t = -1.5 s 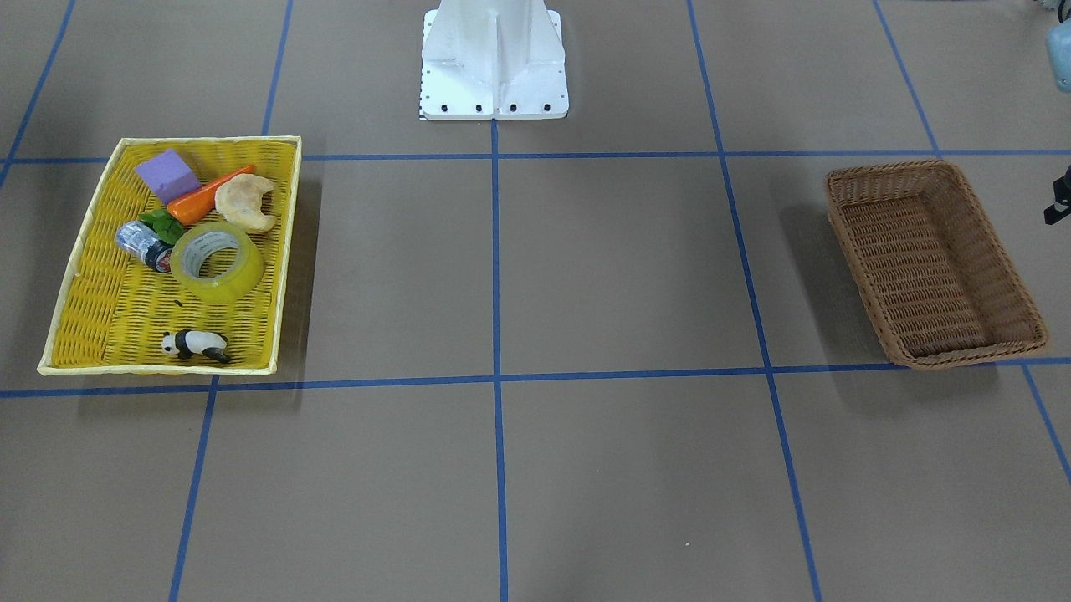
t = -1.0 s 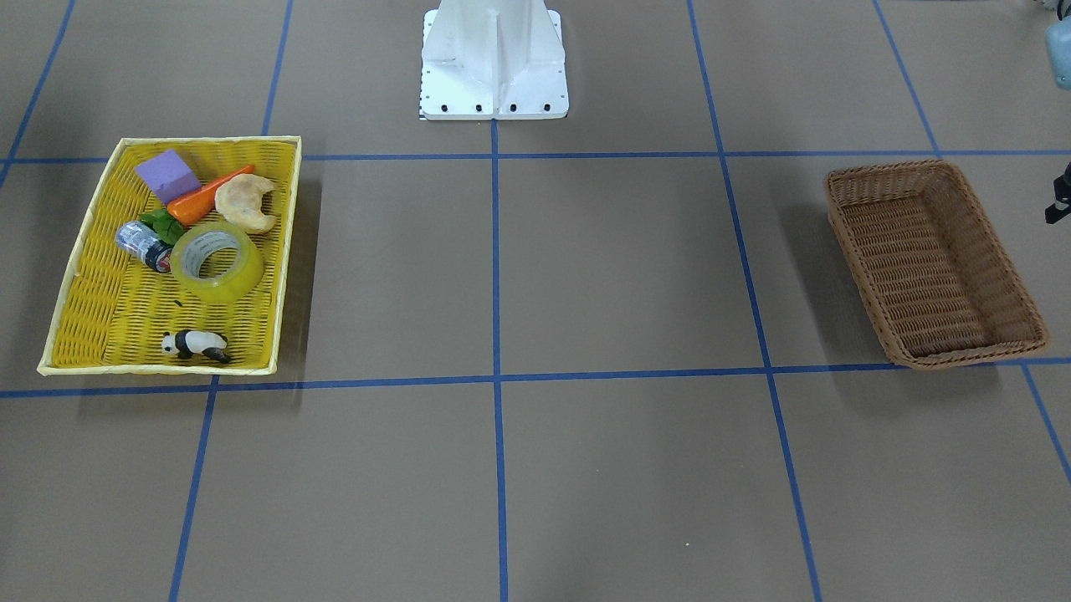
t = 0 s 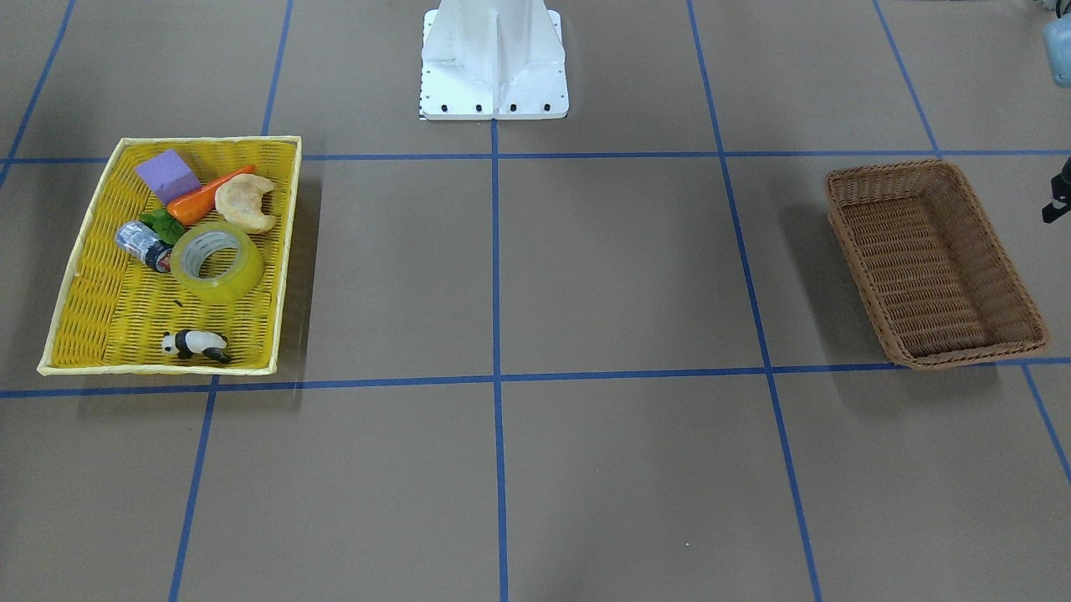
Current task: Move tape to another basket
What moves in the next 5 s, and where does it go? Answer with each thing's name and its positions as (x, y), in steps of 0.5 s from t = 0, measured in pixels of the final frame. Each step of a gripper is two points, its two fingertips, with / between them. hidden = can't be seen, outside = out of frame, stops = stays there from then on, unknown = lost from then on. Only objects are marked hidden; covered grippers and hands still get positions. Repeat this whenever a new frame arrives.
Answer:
yellow tape roll: (216, 263) (216, 263) (216, 263) (216, 263) (216, 263) (216, 263) (219, 252) (218, 242) (236, 221) (291, 182) (352, 146)
robot's left gripper: outside/(1050, 217) outside/(1050, 217) outside/(1050, 217) outside/(1050, 218) outside/(1050, 218) outside/(1050, 218) outside/(1050, 218) outside/(1050, 218) outside/(1037, 219) (1069, 238)/(1009, 220) (1056, 238)/(997, 221)
robot's right gripper: outside outside outside (139, 248)/(82, 291) (196, 252)/(144, 292) (199, 263)/(156, 295) (203, 269)/(181, 287) (199, 264)/(188, 274) (221, 264)/(210, 274) (275, 220)/(267, 231) (335, 163)/(327, 175)

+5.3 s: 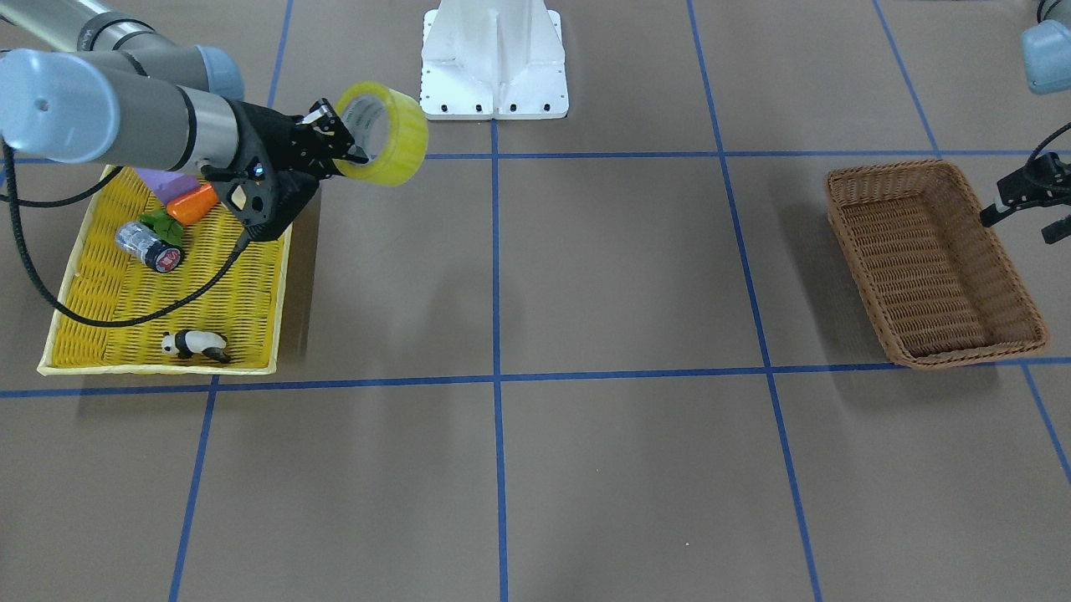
yellow tape roll: (380, 134) (457, 134) (498, 116) (525, 95) (538, 81) (549, 68) (559, 56) (559, 52) stops
robot's left gripper: (1039, 238)/(982, 222) (1028, 240)/(971, 225) (986, 234)/(937, 219) (898, 220)/(859, 204) (803, 188)/(771, 163) (688, 147)/(668, 110) (612, 94)/(607, 47) (583, 73)/(583, 26) (581, 57)/(583, 13) (573, 46)/(575, 5) (566, 36)/(567, 3)
robot's right gripper: (379, 163)/(369, 173) (449, 163)/(438, 173) (481, 145)/(472, 156) (510, 126)/(502, 137) (529, 109)/(523, 119) (538, 96)/(533, 107) (549, 86)/(546, 96) (552, 76)/(549, 86) stops

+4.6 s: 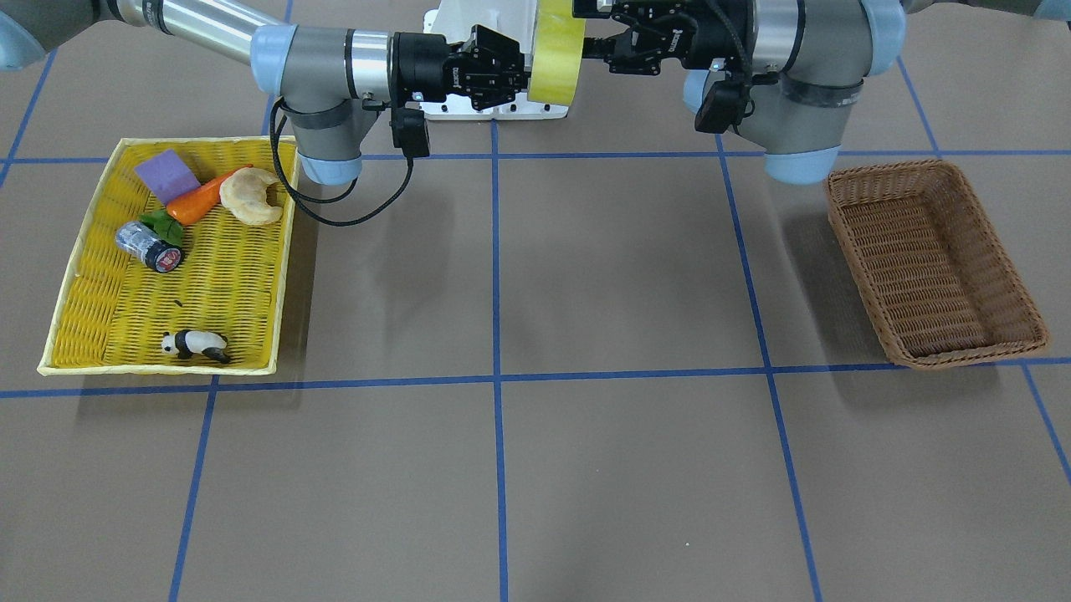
yellow tape roll: (556, 49) (560, 44) (564, 39) (589, 55) (639, 93) (706, 139) (828, 212) (926, 258) (967, 270) (974, 270) (951, 268)
robot's left gripper: (571, 44)/(573, 4) (564, 33)/(565, 3) (562, 16)/(562, 4) (568, 14)/(569, 2) (604, 42)/(605, 31) (712, 127)/(714, 116) (826, 201)/(826, 192) (909, 250)/(905, 244) (964, 273)/(957, 271) (955, 265)/(946, 266) (918, 259)/(909, 261)
robot's right gripper: (553, 77)/(551, 87) (555, 78)/(553, 87) (554, 68)/(549, 93) (516, 67)/(515, 100) (493, 91)/(488, 134) (471, 146)/(449, 196) (361, 208)/(324, 250) (218, 264)/(167, 300) (84, 295)/(19, 329) outside outside

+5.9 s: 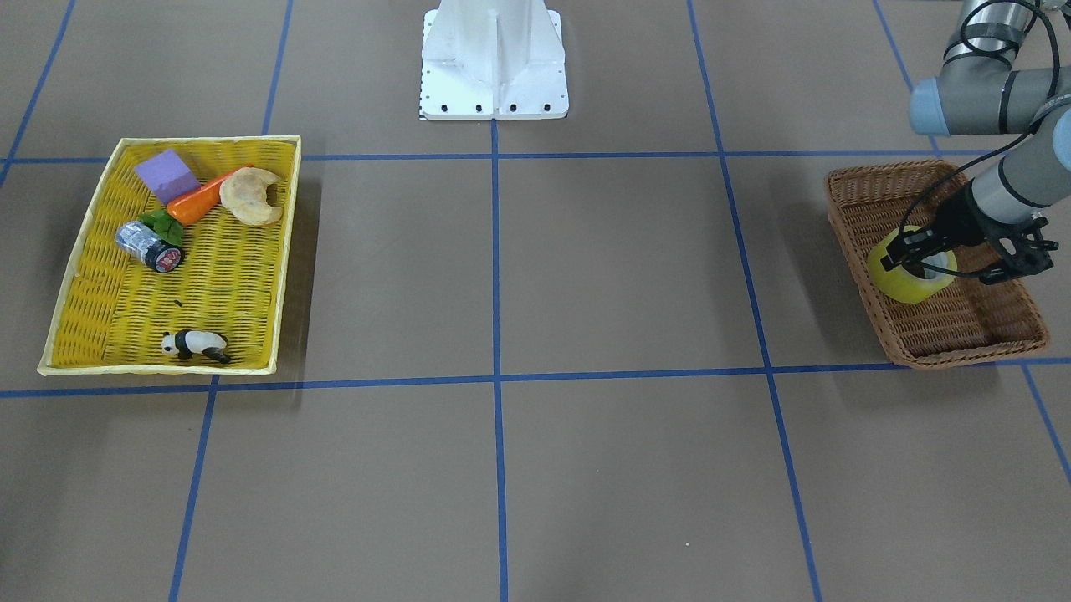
robot's left gripper: (906, 260)/(888, 264) (956, 249)/(908, 258) (1047, 238)/(985, 234) outside/(1068, 216) outside outside/(1069, 212) outside/(1058, 208) outside/(1054, 209) stops

